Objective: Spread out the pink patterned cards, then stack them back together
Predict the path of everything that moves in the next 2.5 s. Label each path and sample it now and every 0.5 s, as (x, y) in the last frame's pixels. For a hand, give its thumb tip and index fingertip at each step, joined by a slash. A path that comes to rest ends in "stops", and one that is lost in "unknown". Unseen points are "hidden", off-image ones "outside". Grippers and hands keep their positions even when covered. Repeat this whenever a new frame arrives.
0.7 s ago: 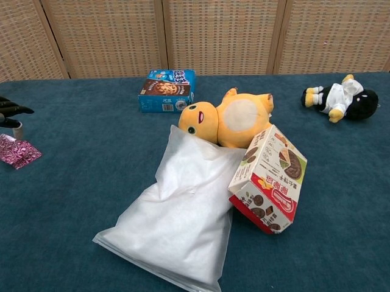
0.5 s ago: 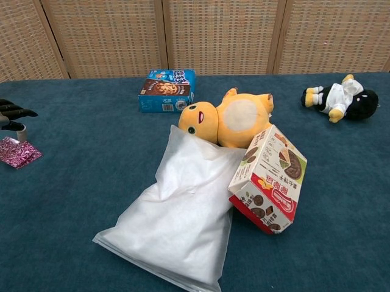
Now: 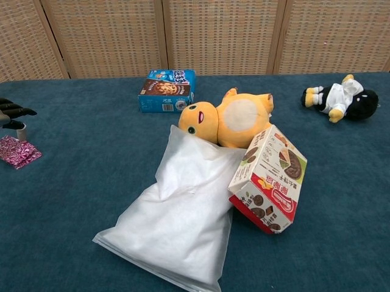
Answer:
left five-fingered robot hand: (8, 120)/(23, 140) (9, 118)/(25, 137) (10, 116)/(28, 132) (9, 114)/(33, 115) (12, 137)/(40, 88) outside

